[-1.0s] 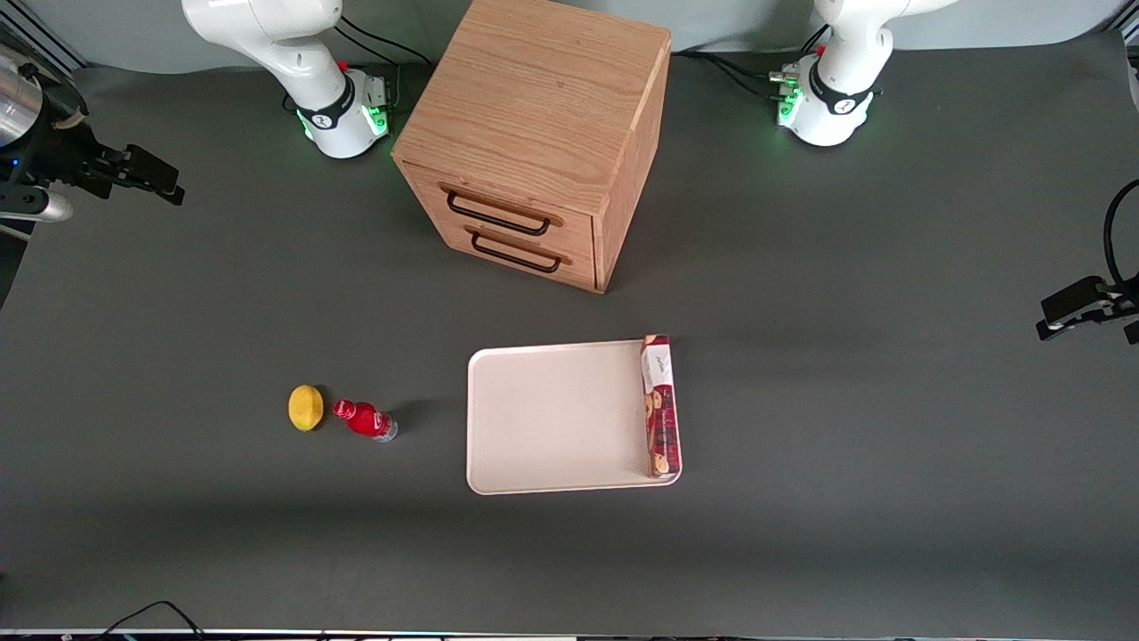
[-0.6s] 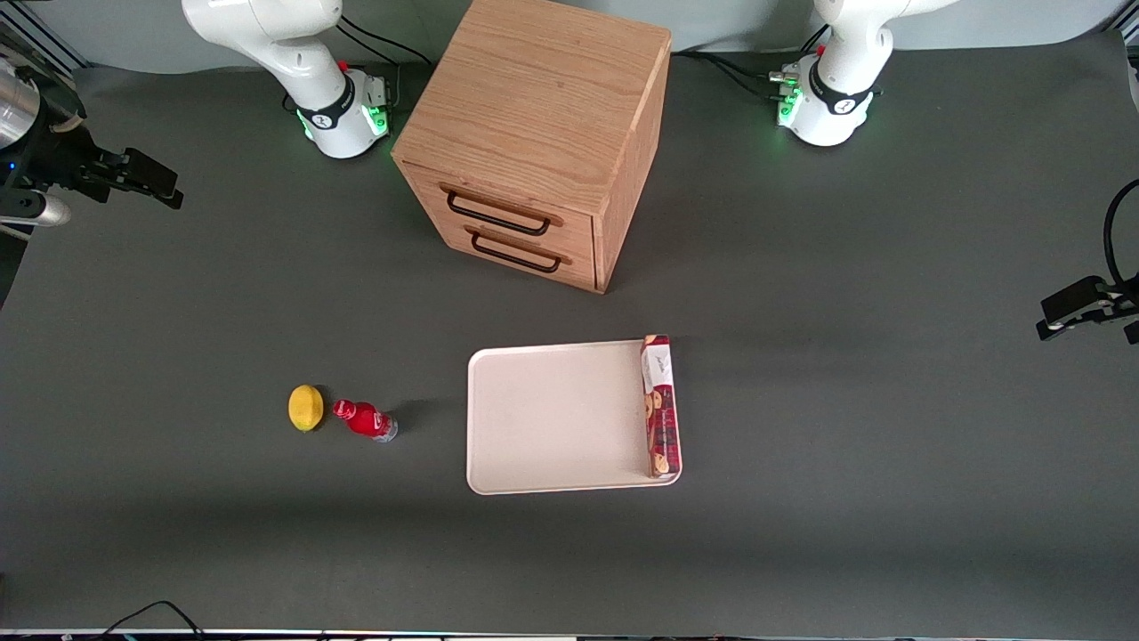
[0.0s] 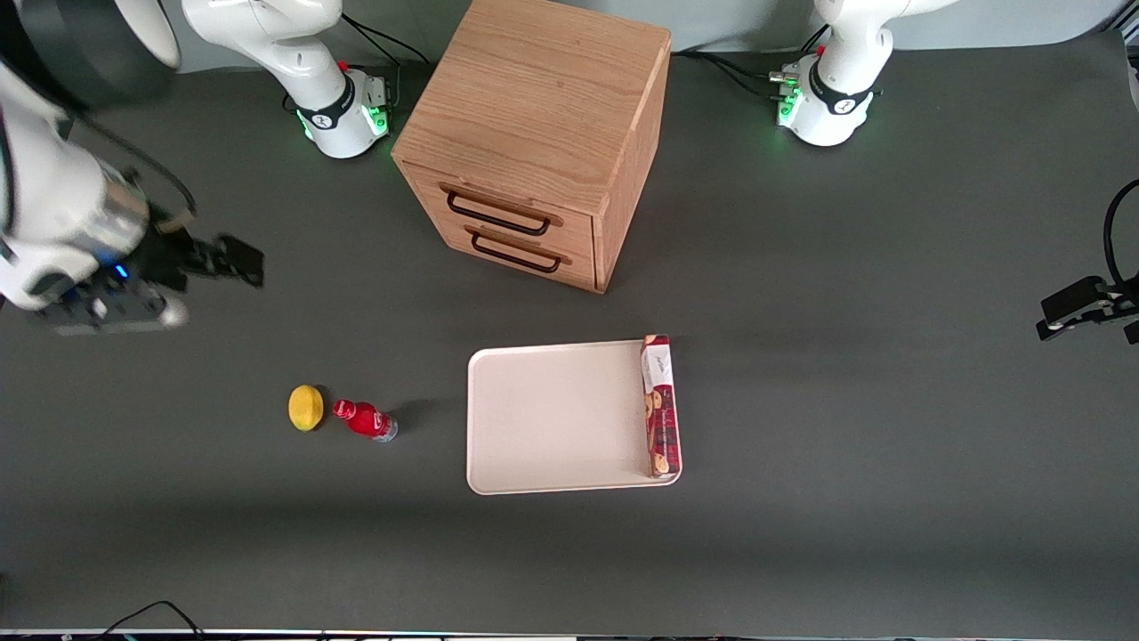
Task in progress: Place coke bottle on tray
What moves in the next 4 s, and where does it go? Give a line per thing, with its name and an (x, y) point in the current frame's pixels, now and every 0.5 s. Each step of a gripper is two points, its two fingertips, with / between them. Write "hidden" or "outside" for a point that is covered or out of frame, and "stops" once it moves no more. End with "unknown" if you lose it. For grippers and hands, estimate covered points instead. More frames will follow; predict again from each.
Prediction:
red coke bottle: (367, 420) (367, 420) (367, 420) (371, 420) (365, 396) (411, 362) (446, 360) (473, 371) (489, 377)
gripper: (189, 284)/(258, 280) (289, 408)/(344, 410) (319, 413)/(369, 416) (344, 413)/(362, 414) (331, 389)/(350, 389) (357, 340)/(378, 341) (463, 368)/(481, 373) (465, 371)/(500, 382) (299, 270)/(370, 283)

